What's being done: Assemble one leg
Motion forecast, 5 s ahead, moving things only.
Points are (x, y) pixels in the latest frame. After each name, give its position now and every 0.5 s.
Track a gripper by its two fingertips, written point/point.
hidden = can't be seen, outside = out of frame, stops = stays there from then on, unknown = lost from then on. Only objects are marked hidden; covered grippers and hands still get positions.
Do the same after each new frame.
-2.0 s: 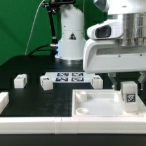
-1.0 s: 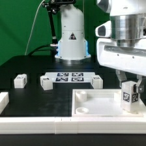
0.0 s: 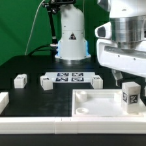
gripper: (123, 86)/(144, 94) (118, 88)/outside (115, 91)/(143, 89) (122, 91)/(135, 89) (122, 90)/(135, 90) (125, 89)/(137, 92) (128, 89)/(133, 93) (123, 87)/(139, 95) (120, 87)/outside (118, 90)/outside (121, 91)/(141, 91)

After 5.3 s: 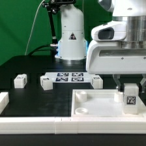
gripper: (124, 91)/(137, 91) (125, 90)/(138, 92) (127, 90)/(137, 93) (129, 89)/(134, 94) (126, 87)/(139, 96) (120, 88)/outside (118, 90)/outside (123, 91)/(141, 92) (126, 91)/(139, 92) (128, 90)/(137, 94) (132, 90)/(134, 94)

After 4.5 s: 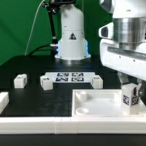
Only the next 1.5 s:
gripper: (128, 90)/(137, 94) (132, 90)/(134, 94) (134, 90)/(134, 95) (134, 88)/(134, 97)

